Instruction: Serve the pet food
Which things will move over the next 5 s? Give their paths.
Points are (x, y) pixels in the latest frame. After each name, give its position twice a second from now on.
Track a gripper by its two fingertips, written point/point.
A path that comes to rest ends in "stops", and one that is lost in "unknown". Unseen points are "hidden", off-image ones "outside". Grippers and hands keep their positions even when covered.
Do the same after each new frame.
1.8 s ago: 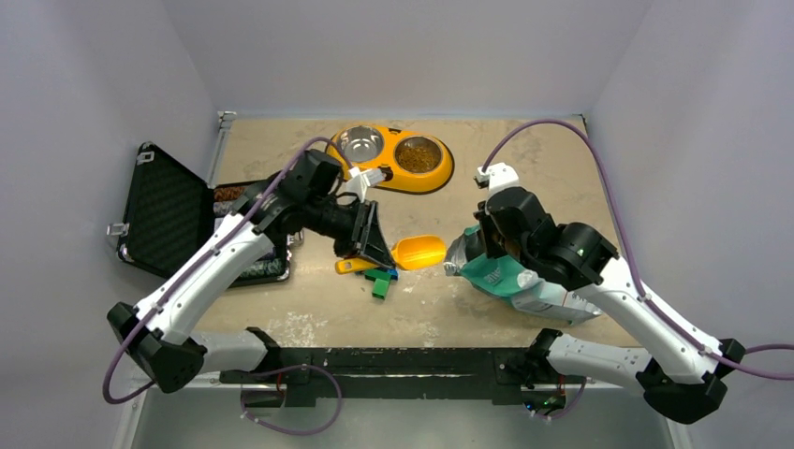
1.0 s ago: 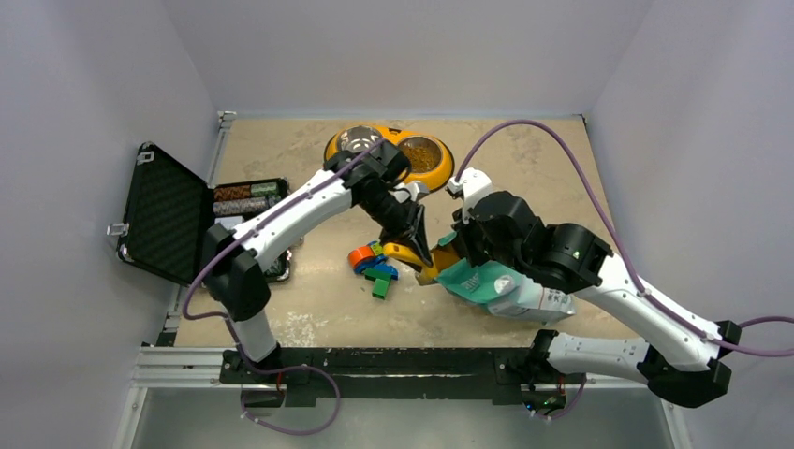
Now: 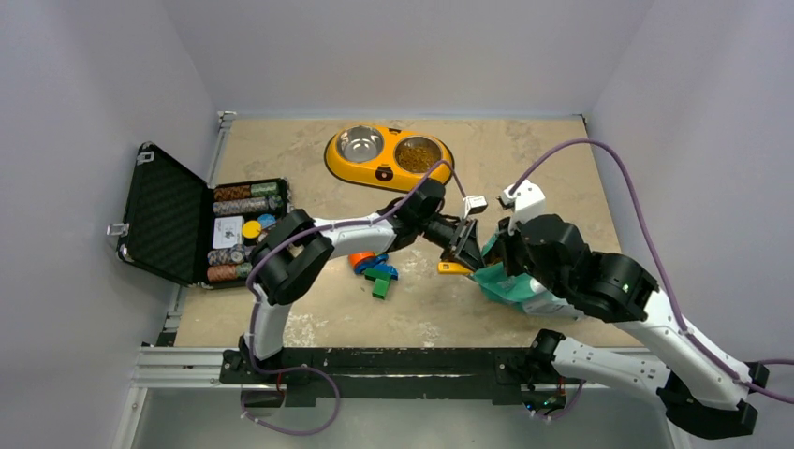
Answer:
yellow plastic scoop: (488, 269) (474, 254) (469, 258) (453, 261) (443, 219) (410, 157) (375, 144) (354, 149) (348, 148) (351, 146) (371, 210)
robot's left gripper: (484, 277)/(488, 274) (465, 263)/(466, 261) (451, 267)/(452, 264) (435, 272)/(436, 271) (428, 242)/(428, 240) (410, 164)/(412, 159) (358, 149)/(359, 143) (351, 156)/(354, 149) (346, 152)/(350, 145) (351, 152)/(356, 146) (365, 231)/(371, 228)
robot's right gripper: (495, 242)/(496, 242) (510, 237)/(511, 237) (515, 235)/(515, 235) (518, 235)/(519, 235) (526, 238)/(526, 238) (531, 239)/(531, 239) (531, 240)/(531, 240) (531, 239)/(532, 239) (527, 239)/(527, 238) (520, 240)/(520, 240) (476, 238)/(476, 238)

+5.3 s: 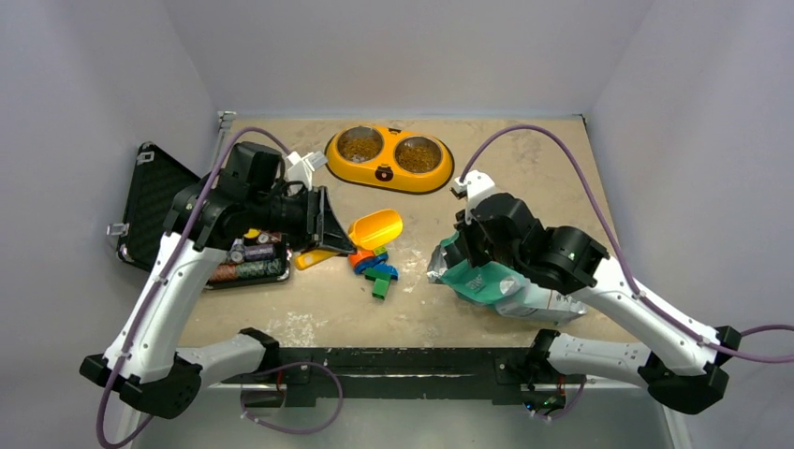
yellow plastic scoop: (360, 236) (394, 252) (409, 260) (453, 267) (483, 268) (463, 263) (450, 263) (439, 261) (429, 225) (421, 174) (380, 154)
teal pet food bag: (507, 279) (504, 279) (497, 278) (498, 277) (518, 274) (521, 273) stops
robot's left gripper: (349, 252)/(355, 250) (383, 270)/(390, 268) (401, 272)/(408, 270) (432, 279)/(439, 276) (481, 279)/(485, 277) (452, 268)/(454, 266) (435, 273)/(437, 271) (419, 278)/(420, 276) (408, 252)/(409, 251) (412, 190)/(415, 186) (371, 164)/(373, 157)
robot's right gripper: (459, 241)/(459, 241) (454, 241)/(454, 241) (445, 243)/(445, 242) (441, 241)/(442, 241) (474, 243)/(474, 242) (487, 238)/(487, 238) (495, 238)/(495, 238) (505, 240)/(505, 239) (505, 239)/(505, 239) (508, 238)/(508, 238) (516, 239)/(516, 239)

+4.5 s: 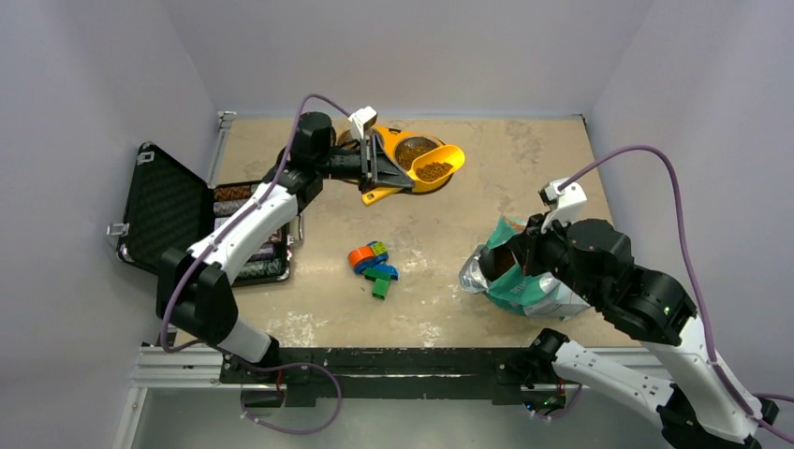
yellow plastic scoop: (421, 171) (376, 153) (349, 149) (345, 149) (346, 150) (357, 171) (414, 241) (428, 242) (438, 240) stops
robot's left gripper: (411, 188)/(414, 184) (369, 162)/(371, 156) (350, 154)/(352, 147) (341, 152)/(344, 144) (348, 154)/(351, 147) (360, 195)/(366, 190) (406, 255)/(413, 253) (430, 252)/(436, 249) (405, 236)/(423, 235) (422, 235)/(434, 241) (458, 248)/(473, 261)
robot's right gripper: (508, 238)/(509, 238) (516, 239)/(517, 239) (518, 238)/(518, 238) (521, 241)/(522, 241) (514, 242)/(514, 242) (499, 243)/(499, 243) (484, 239)/(485, 239) (501, 243)/(501, 243) (499, 243)/(499, 243) (492, 244)/(492, 243) (488, 243)/(488, 243)

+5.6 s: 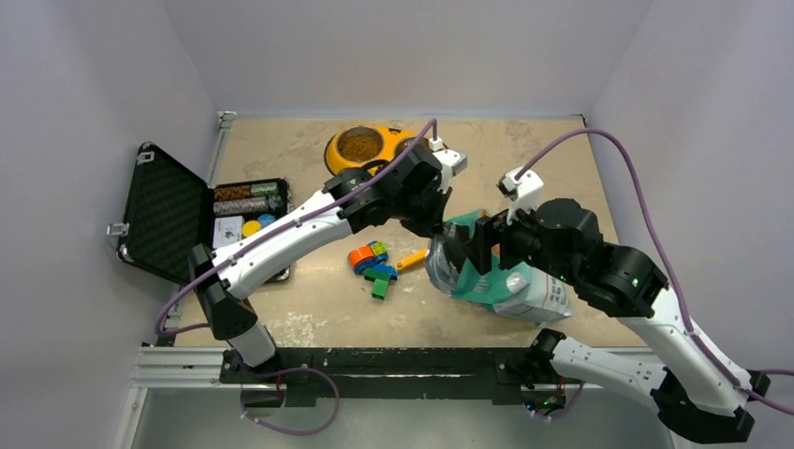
teal pet food bag: (499, 270) (451, 263) (448, 258) (456, 252) (462, 255) (468, 259) stops
robot's left gripper: (439, 228)/(439, 228) (394, 215)/(394, 215) (402, 207)/(402, 207) (408, 205)/(408, 205) (376, 207)/(408, 183) (429, 210)/(448, 185) (438, 196)/(438, 196) (431, 207)/(451, 181) (443, 228)/(454, 214) (452, 202)/(452, 202) (451, 193)/(451, 193)
robot's right gripper: (461, 246)/(490, 230) (420, 291)/(444, 254) (412, 286)/(443, 252) (424, 262)/(430, 257) (471, 263)/(472, 263) (475, 270)/(475, 269) (475, 269)/(475, 269) (490, 269)/(490, 268) (483, 266)/(484, 265) (484, 265)/(490, 259) (434, 229)/(450, 216)

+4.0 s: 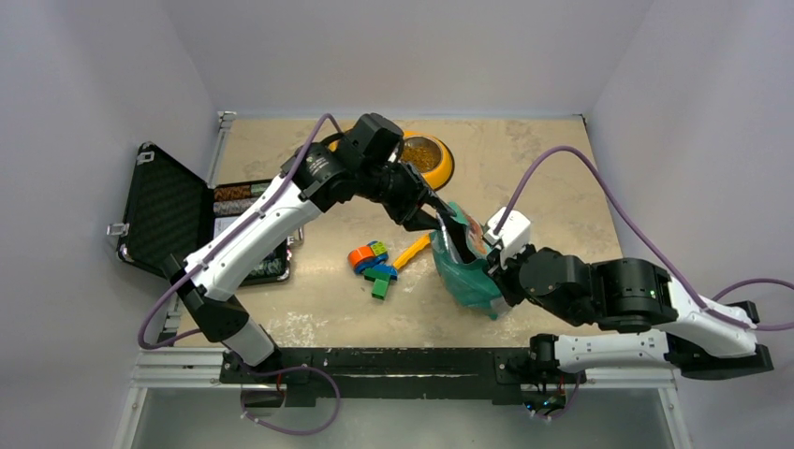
robot's left gripper: (445, 226)/(453, 215) (452, 201)/(452, 201) (450, 193)/(450, 193) (446, 195)/(446, 195) (441, 194)/(444, 187) (440, 210)/(458, 182) (439, 216)/(448, 207) (448, 206)/(448, 206) (444, 208)/(444, 208) (443, 204)/(443, 204) (441, 200)/(441, 200)
robot's right gripper: (483, 266)/(484, 265) (482, 266)/(490, 258) (437, 225)/(448, 217) (463, 235)/(470, 231) (454, 235)/(454, 235) (455, 240)/(455, 239) (453, 238)/(453, 237) (445, 247)/(461, 229) (454, 235)/(455, 235) (465, 250)/(471, 245) (482, 255)/(487, 252)

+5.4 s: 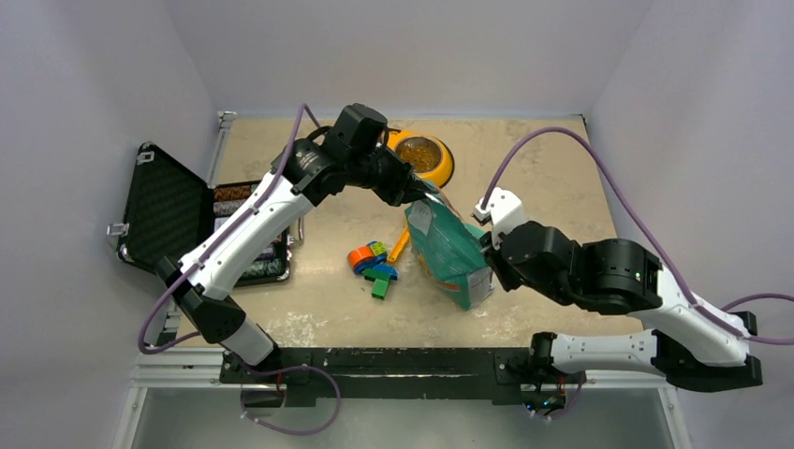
teal pet food bag: (450, 249) (449, 249) (447, 249) (447, 249) (447, 249) (450, 249) (457, 247) (463, 246) (496, 224) (478, 257) (453, 252)
robot's left gripper: (434, 190)/(434, 190) (433, 191)/(433, 191) (422, 199)/(422, 199) (397, 190)/(409, 171) (411, 187)/(411, 187) (422, 180)/(422, 180) (429, 132)/(430, 132) (393, 136)/(404, 130) (426, 160)/(431, 158) (408, 191)/(419, 188) (403, 206)/(419, 220)
robot's right gripper: (487, 257)/(490, 255) (449, 235)/(452, 232) (454, 235)/(454, 235) (450, 241)/(450, 241) (451, 243)/(451, 242) (463, 243)/(464, 243) (482, 257)/(483, 257) (480, 196)/(481, 196) (518, 182)/(519, 182) (450, 201)/(450, 201) (432, 189)/(432, 189)

